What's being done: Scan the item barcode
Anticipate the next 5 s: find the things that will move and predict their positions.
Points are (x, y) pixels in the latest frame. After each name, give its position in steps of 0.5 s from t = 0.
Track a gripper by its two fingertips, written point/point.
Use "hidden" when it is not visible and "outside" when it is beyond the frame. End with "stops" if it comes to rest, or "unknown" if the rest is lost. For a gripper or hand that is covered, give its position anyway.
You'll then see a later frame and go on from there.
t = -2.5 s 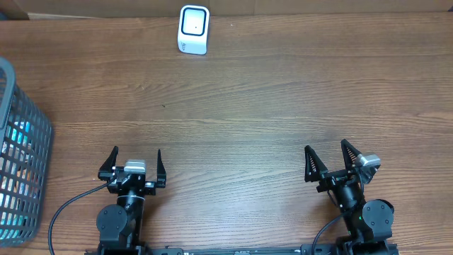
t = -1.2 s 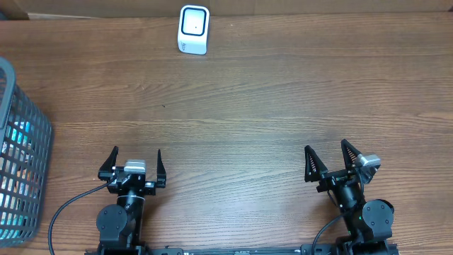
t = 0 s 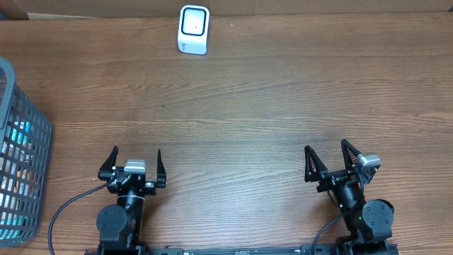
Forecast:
robot's left gripper: (118, 148)/(158, 150) (118, 148)/(158, 150) (118, 148)/(158, 150) (117, 147)/(157, 149) (119, 147)/(160, 152) (121, 118)/(164, 130) (121, 70)/(164, 78) outside outside outside/(18, 154) (8, 166)/(9, 165)

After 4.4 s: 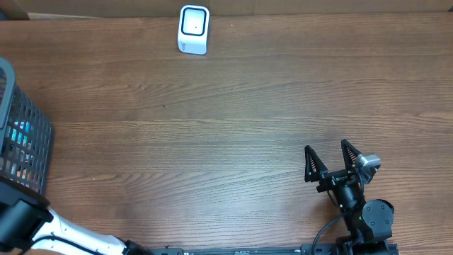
tan and brown snack bag: (13, 166) (13, 166) hidden (26, 89) (96, 92) (179, 104) (199, 109) stops
robot's left gripper: outside/(12, 151) (6, 169)/(11, 164) outside outside (114, 67)/(116, 66) (199, 95)/(201, 95) (201, 103)/(231, 113) (62, 47)/(110, 39) outside outside (18, 134)/(28, 127)

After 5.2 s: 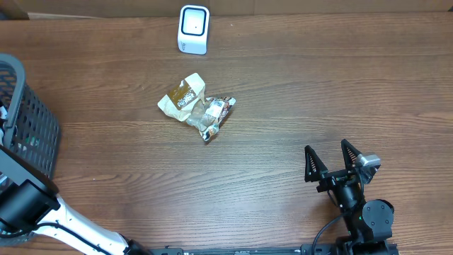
small teal tissue pack: (26, 140) hidden (133, 57) (243, 115) (253, 123) stops
robot's left gripper: (22, 133)/(27, 130) outside (132, 48)/(138, 47) (243, 105)/(248, 105) (215, 90)/(243, 91) outside outside/(5, 134) (11, 187)/(27, 159) (32, 186)/(38, 175) (8, 166)/(8, 166) (20, 59)/(21, 59)

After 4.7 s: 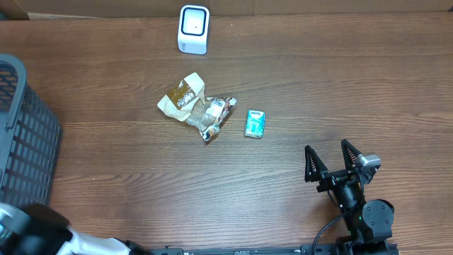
small orange tissue pack: hidden (160, 71) (213, 116) (235, 152) stops
robot's left gripper: outside (114, 61)/(115, 61) (231, 113)/(231, 113) (222, 120)/(241, 124) (131, 74)/(172, 70) (14, 97)/(51, 71) (12, 92)/(43, 64) stops

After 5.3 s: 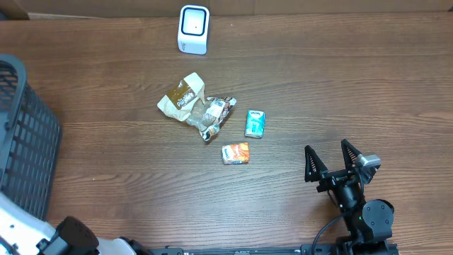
teal wipes packet: hidden (11, 224) hidden hidden hidden (6, 221) (7, 209) (7, 198) hidden (167, 99) (187, 138)
robot's left gripper: outside outside outside/(6, 189) outside/(7, 192) outside/(6, 186) (6, 228)/(21, 198) (12, 220)/(13, 217) outside (41, 50)/(41, 50) (180, 100)/(180, 100) (172, 115)/(196, 117)

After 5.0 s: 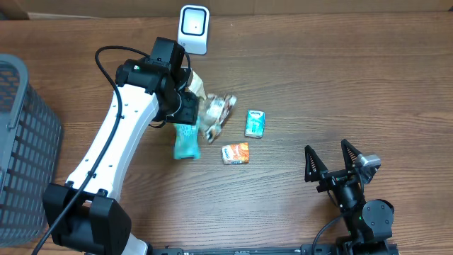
robot's left gripper: (172, 115)/(196, 117) (169, 114)/(198, 117) (164, 103)/(195, 107) (120, 65)/(162, 64) outside/(2, 72) outside outside outside outside outside outside

